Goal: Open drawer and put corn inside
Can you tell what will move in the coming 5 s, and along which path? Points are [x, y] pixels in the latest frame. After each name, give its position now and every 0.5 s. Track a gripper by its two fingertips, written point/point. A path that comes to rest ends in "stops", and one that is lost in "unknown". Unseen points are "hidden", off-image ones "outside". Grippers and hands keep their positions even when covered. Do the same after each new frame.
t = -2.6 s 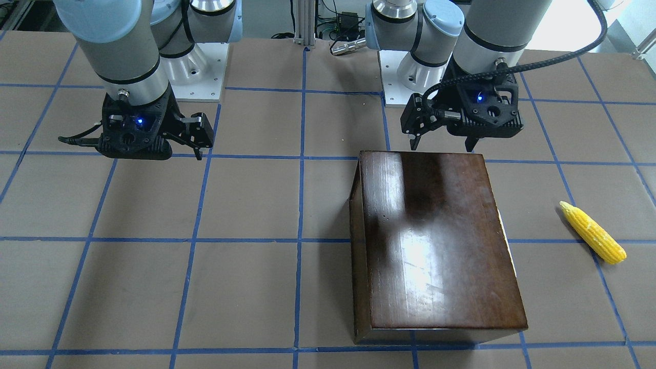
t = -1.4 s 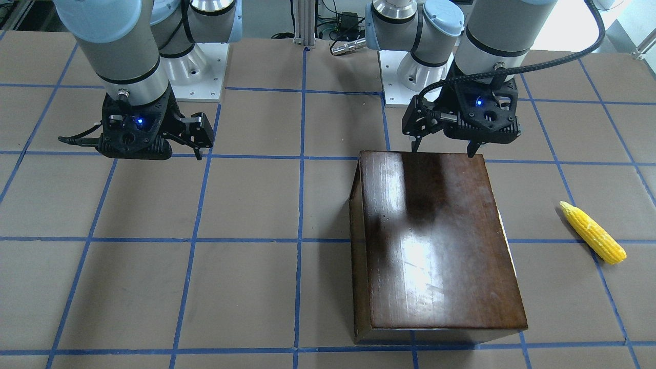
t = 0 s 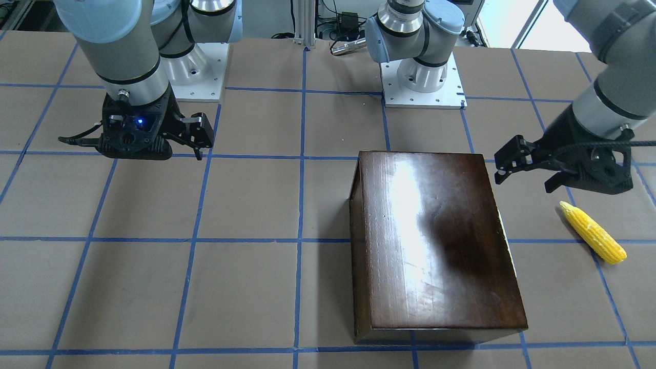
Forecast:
robot's left gripper: [553, 200]/[509, 193] [558, 224]/[520, 220] [547, 234]/[512, 229] [535, 238]/[502, 233] [526, 242]/[495, 237] [523, 243]/[493, 239] [524, 247]/[493, 243] [524, 251]/[494, 246] [528, 251]/[497, 247] [534, 250]/[503, 247] [546, 248]/[516, 247]

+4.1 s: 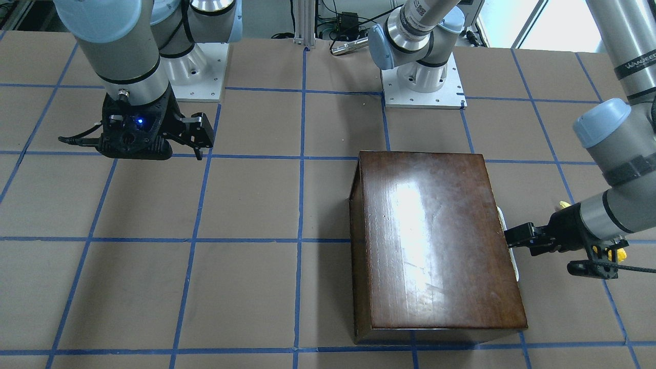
wooden drawer: [506, 244] [512, 244] [518, 245] [523, 245] [527, 245] [530, 245] [533, 245] stops
robot's left gripper: [528, 251]/[497, 247] [535, 250]/[504, 247] [549, 248]/[519, 247] [559, 247]/[530, 247] [569, 244]/[540, 244] [575, 242]/[547, 242] [580, 240]/[552, 240] [587, 237]/[559, 237] [608, 230]/[577, 232] [639, 227]/[604, 230] [635, 236]/[598, 236]

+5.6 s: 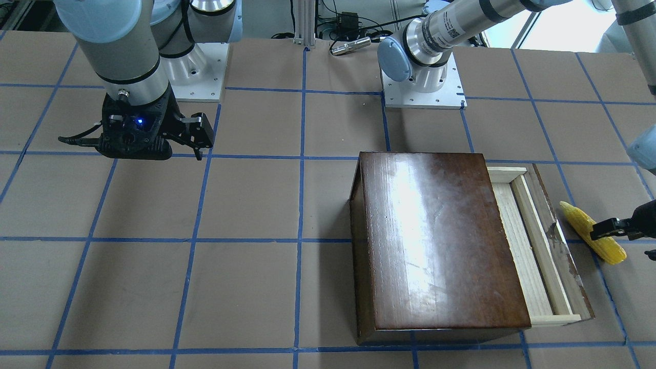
yellow corn cob: [593, 233] [593, 233] [593, 234] [598, 233] [611, 232] [603, 224] [583, 212] [563, 201] [548, 209] [533, 219] [518, 228]
robot's left gripper: [626, 237]/[592, 237] [619, 240]/[586, 240] [609, 242]/[589, 241] [604, 243]/[595, 243] [620, 243]/[610, 242] [628, 230]/[617, 229] [611, 213]/[599, 210] [573, 213]/[560, 209] [547, 220]/[535, 215] [539, 223]/[527, 219] [546, 225]/[522, 216]

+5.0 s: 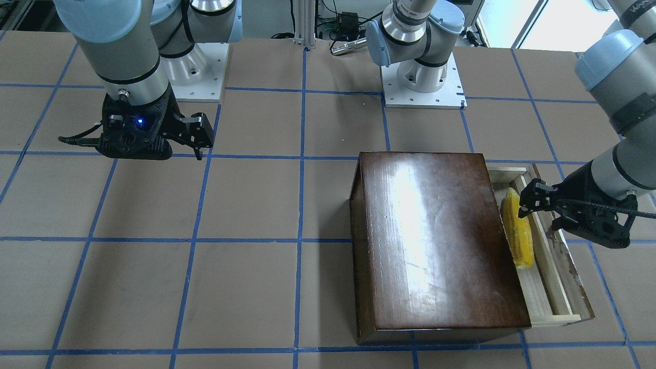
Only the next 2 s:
robot's left gripper: [547, 225]/[521, 216] [564, 223]/[520, 209] [562, 206]/[514, 193] [511, 171]/[459, 168] [483, 138]/[430, 139]

